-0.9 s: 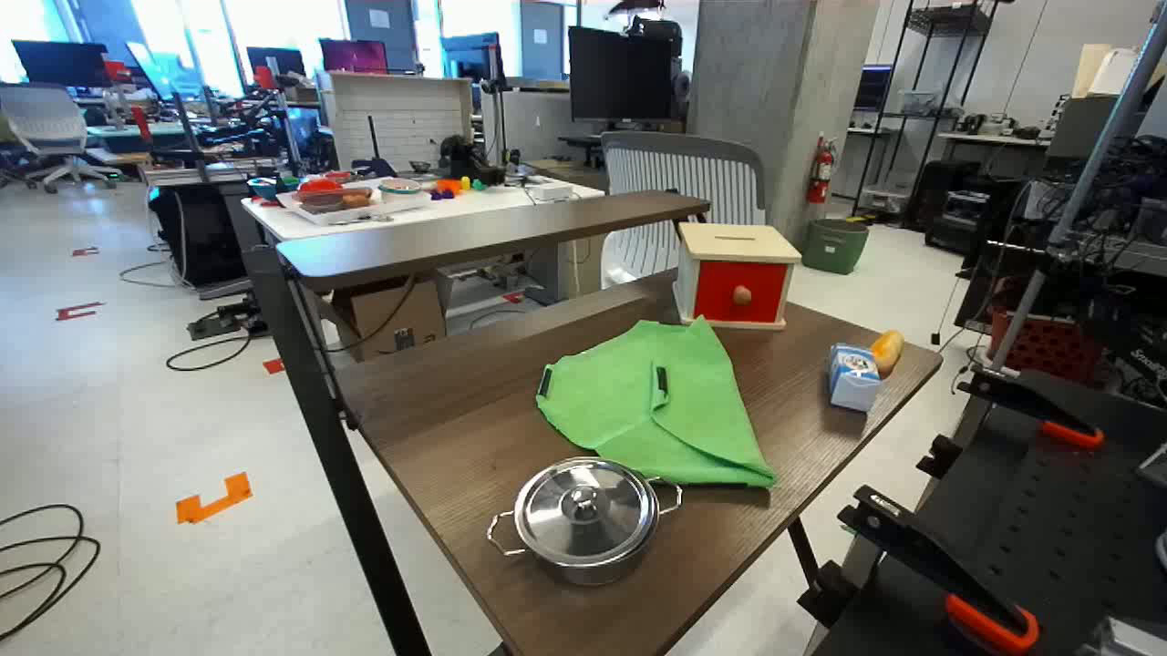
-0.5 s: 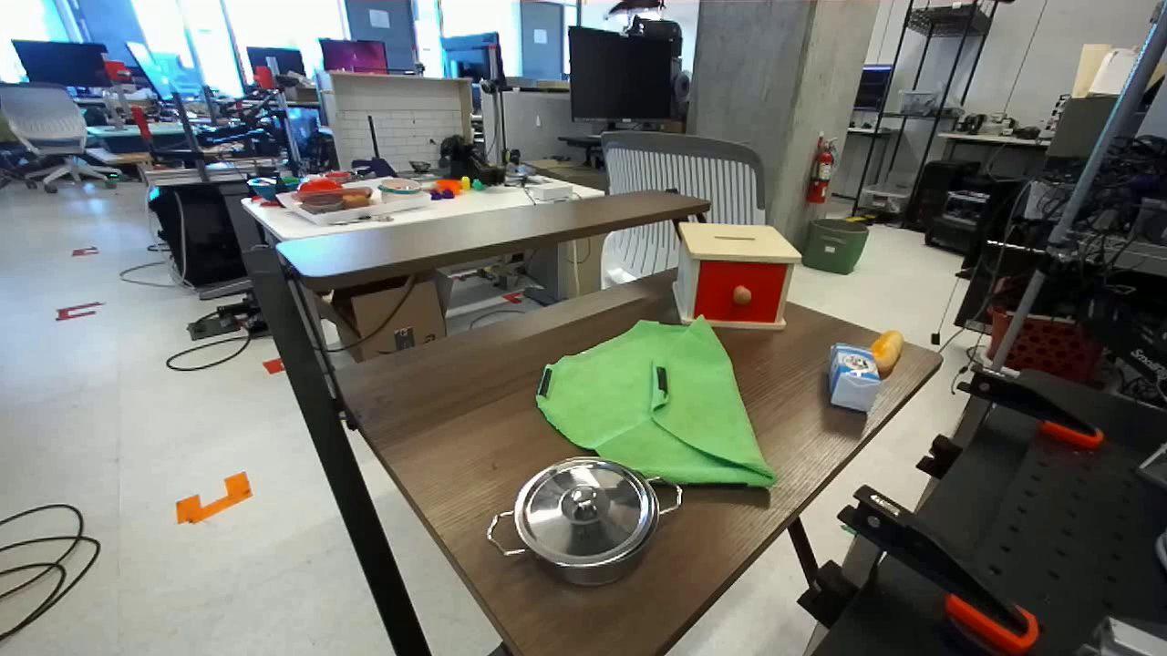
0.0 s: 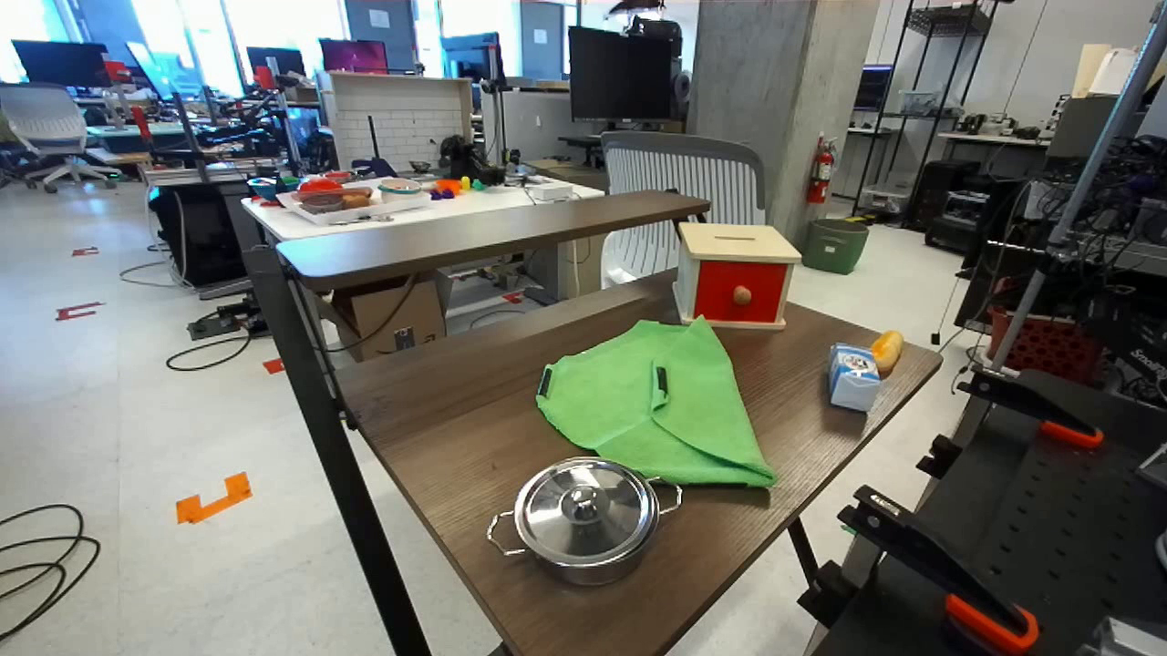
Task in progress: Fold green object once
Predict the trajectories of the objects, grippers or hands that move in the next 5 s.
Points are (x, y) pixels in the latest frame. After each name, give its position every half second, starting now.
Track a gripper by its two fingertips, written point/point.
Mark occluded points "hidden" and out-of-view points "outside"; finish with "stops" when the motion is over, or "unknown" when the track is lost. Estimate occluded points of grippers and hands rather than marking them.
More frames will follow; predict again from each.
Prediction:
gripper: outside outside (993, 5)/outside (905, 104)/(850, 111) (797, 191)/(708, 207) (679, 274)/(585, 287) (617, 320)/(527, 336) (596, 358)/(513, 375) (584, 377)/(507, 394) (545, 395)/(512, 402) (536, 396)/(534, 396)

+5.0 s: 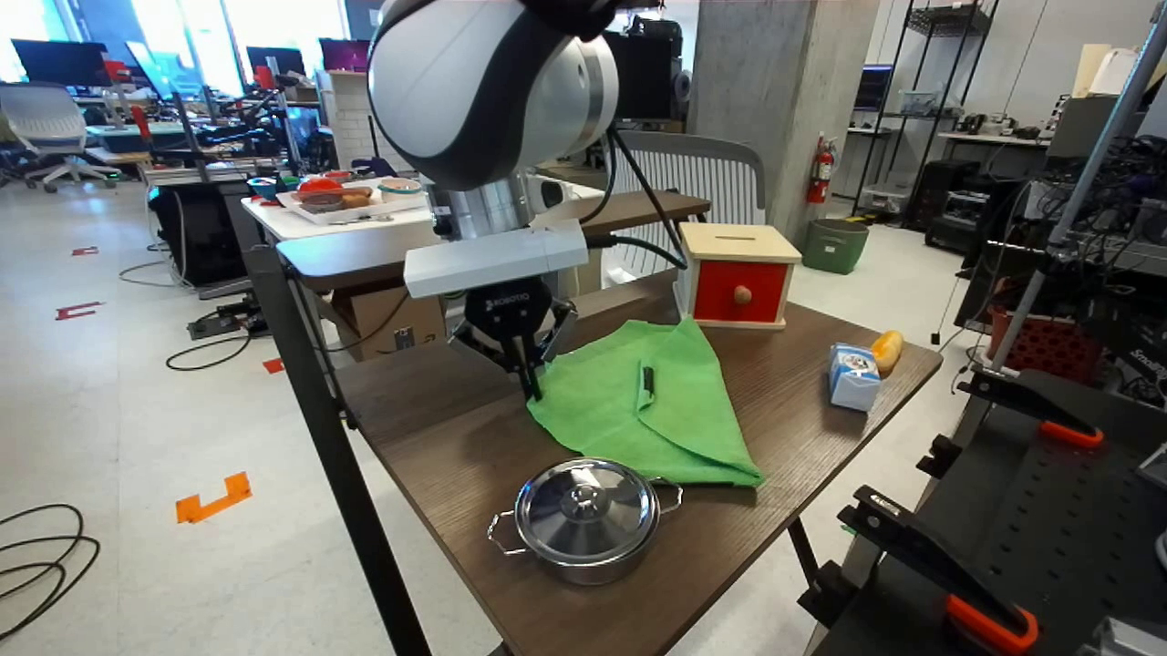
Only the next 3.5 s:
green cloth: (645, 405) (625, 394) (604, 383) (625, 394) (649, 406) (690, 416) (709, 421) (709, 421)
gripper: (536, 396)/(534, 396) (534, 369)/(532, 369) (538, 307)/(536, 307) (597, 292)/(594, 293) (707, 371)/(705, 372) (783, 432)/(777, 435) (812, 425)/(758, 452) (779, 334)/(700, 373)

